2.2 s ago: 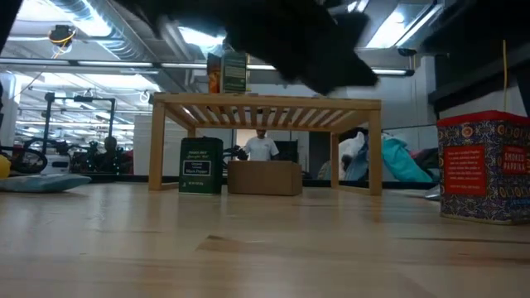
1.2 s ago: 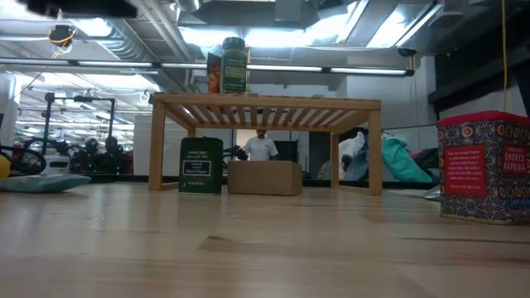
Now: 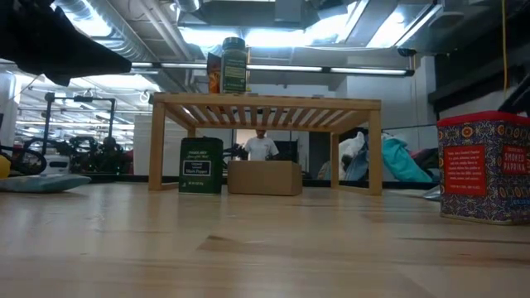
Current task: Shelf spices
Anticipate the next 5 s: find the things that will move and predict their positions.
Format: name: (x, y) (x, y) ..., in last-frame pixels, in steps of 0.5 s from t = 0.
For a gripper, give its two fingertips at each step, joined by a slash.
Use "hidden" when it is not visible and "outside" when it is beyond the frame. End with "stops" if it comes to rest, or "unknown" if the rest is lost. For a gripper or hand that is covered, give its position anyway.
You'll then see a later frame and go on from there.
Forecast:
red patterned smoked paprika tin: (489, 167) (489, 167) (489, 167) (488, 167) (483, 167) (473, 167) (463, 167) (451, 163) (423, 145) (373, 92) (322, 25)
robot's left gripper: (130, 65)/(129, 65) (130, 65)/(129, 65) (129, 66)/(129, 66) (124, 86)/(124, 85) stops
robot's right gripper: (528, 90)/(511, 98) outside/(526, 125) outside outside/(501, 184) outside/(486, 169) (520, 183)/(461, 167) (476, 184)/(436, 173) (459, 173)/(434, 167) (430, 154)/(417, 149) (369, 95)/(362, 98) (321, 9)/(317, 18)

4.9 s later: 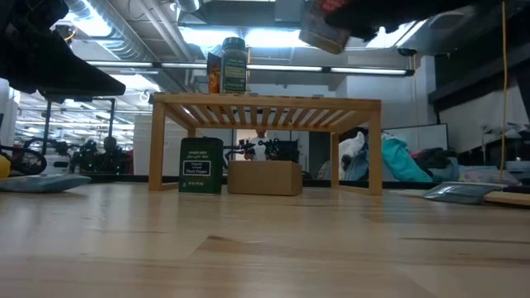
red patterned smoked paprika tin: (328, 22) (296, 38) (275, 67) (275, 76) stops
robot's right gripper: (329, 11)/(325, 20) (295, 28)/(293, 36) (272, 60)/(271, 66) (274, 67)/(275, 75) (275, 67)/(276, 73) (293, 39)/(293, 50) (337, 16)/(329, 41) (354, 24)/(335, 46) (272, 158)/(273, 142) (227, 127)/(246, 126) (217, 128)/(233, 136)

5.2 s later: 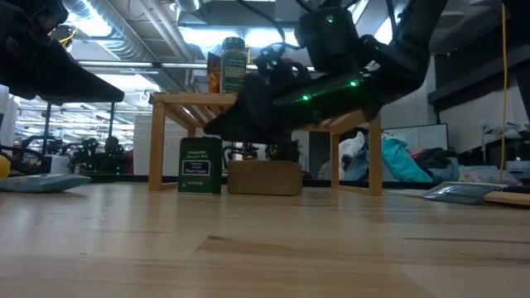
green black pepper tin: (200, 166) (199, 166) (199, 166) (196, 157) (189, 135) (198, 111) (268, 79) (328, 58) (336, 56) (344, 53) (330, 64)
robot's right gripper: (209, 121)/(225, 130) (208, 125)/(226, 128) (209, 128)/(226, 132) (184, 141)/(203, 144) (181, 143)/(188, 144) (183, 85)/(188, 91) (258, 56)/(259, 61) (324, 36)/(325, 39) (357, 14)/(358, 16) (348, 38)/(347, 42) (327, 47)/(326, 52)

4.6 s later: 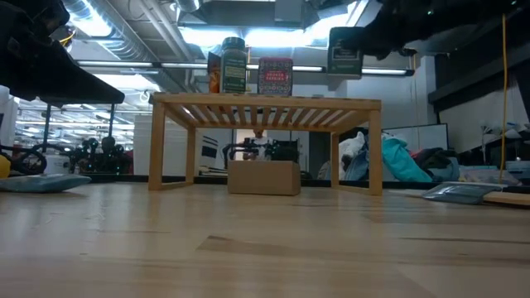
green black pepper tin: (345, 53) (328, 67) (323, 75) stops
robot's left gripper: (123, 97)/(122, 96) (122, 98)/(122, 98) (122, 99)/(122, 99) (122, 99)/(122, 98) (122, 99)/(122, 98) (122, 99)/(122, 98) (126, 91)/(126, 91) (158, 96)/(158, 96) (204, 77)/(204, 77) (175, 96)/(175, 96) (170, 100)/(170, 100)
robot's right gripper: (344, 36)/(343, 41) (322, 50)/(321, 55) (320, 57)/(319, 63) (317, 46)/(317, 52) (315, 40)/(318, 45) (315, 36)/(316, 43) outside outside outside (487, 10)/(449, 33) (489, 25)/(448, 46)

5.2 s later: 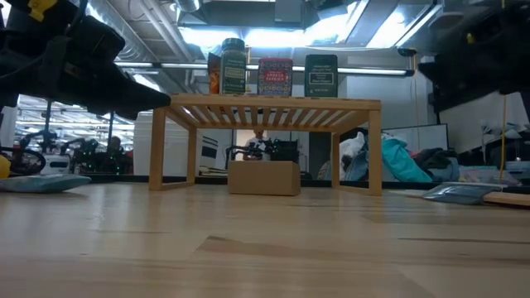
robot's left gripper: (169, 102)/(169, 102) (169, 104)/(169, 104) (169, 105)/(169, 104) (169, 105)/(169, 105) (142, 135)/(142, 135) (126, 141)/(126, 141) (133, 98)/(132, 98) (130, 59)/(130, 59) (130, 59)/(130, 59) (134, 62)/(134, 61) (145, 73)/(145, 73)
robot's right gripper: (450, 44)/(424, 60) (411, 76)/(406, 86) (410, 79)/(406, 88) (410, 79)/(406, 88) (410, 79)/(406, 88) (410, 79)/(406, 88) (410, 79)/(406, 88) (410, 79)/(406, 88) (410, 78)/(406, 88) (432, 60)/(416, 74) (434, 59)/(417, 73)

